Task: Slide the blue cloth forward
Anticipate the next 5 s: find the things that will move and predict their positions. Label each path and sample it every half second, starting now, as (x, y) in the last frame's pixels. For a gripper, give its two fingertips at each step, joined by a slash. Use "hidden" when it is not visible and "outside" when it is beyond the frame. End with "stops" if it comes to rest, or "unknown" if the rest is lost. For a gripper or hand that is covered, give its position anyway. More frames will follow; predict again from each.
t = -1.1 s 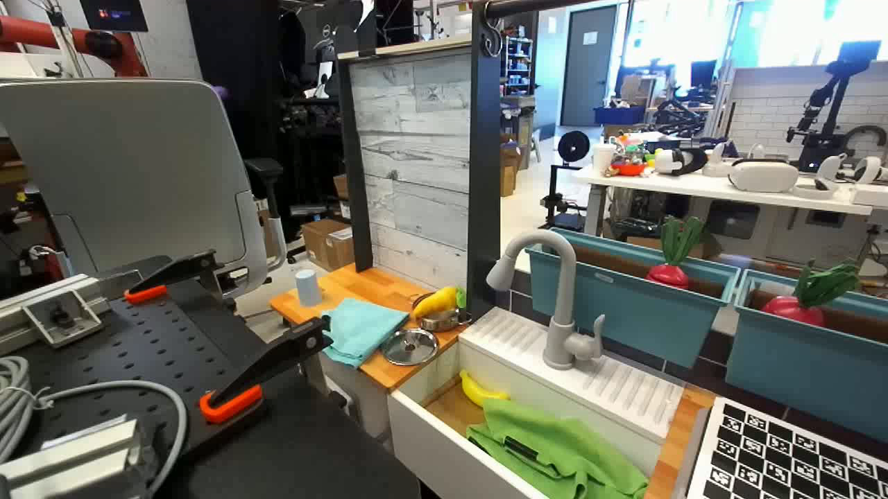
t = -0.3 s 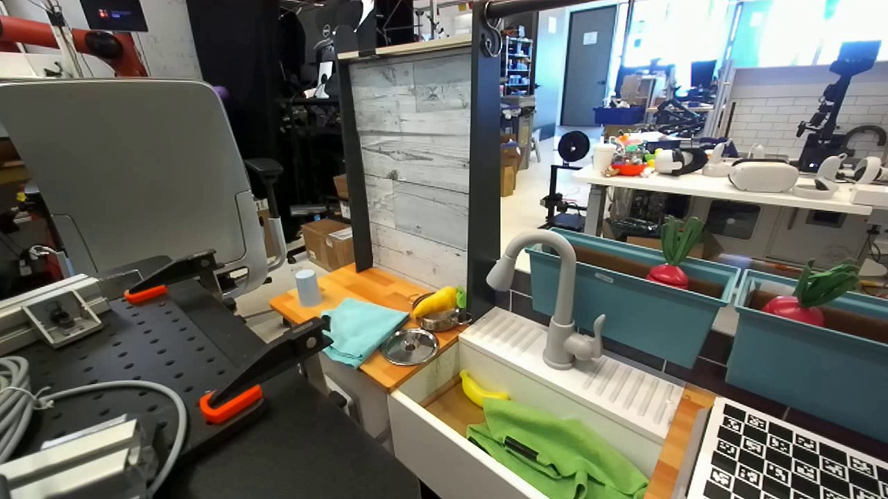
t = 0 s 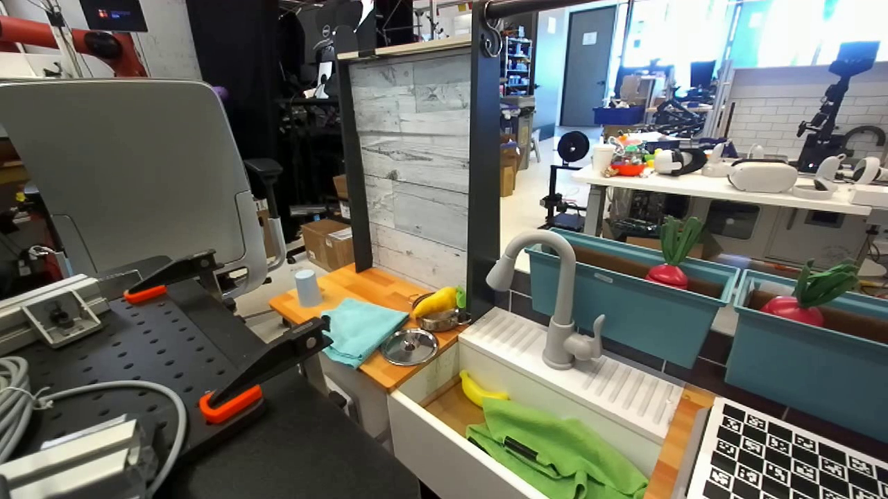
gripper: outside (307, 39)/(267, 69) (345, 129)/(305, 142) (373, 195)/(331, 198) (380, 214)/(337, 215) (379, 217)/(336, 217) (369, 240)/(328, 238) (365, 287)/(325, 280) (368, 314)/(332, 305) (387, 327)/(355, 315) (394, 323)/(362, 313)

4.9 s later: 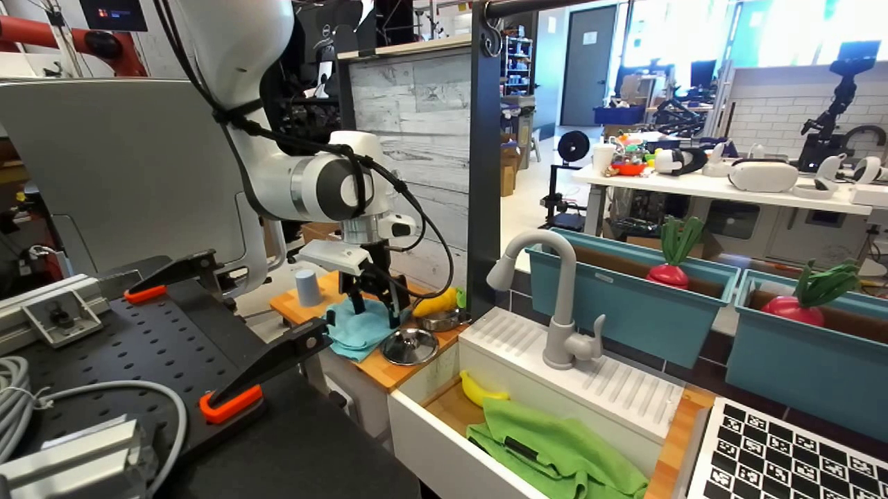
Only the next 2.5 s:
blue cloth: (361, 327) (359, 314) (361, 306) (362, 301) stops
gripper: (394, 327)/(362, 316) (391, 311)/(358, 304) (391, 301)/(358, 297) (393, 295)/(361, 292) (390, 292)/(358, 289) (391, 281)/(359, 278)

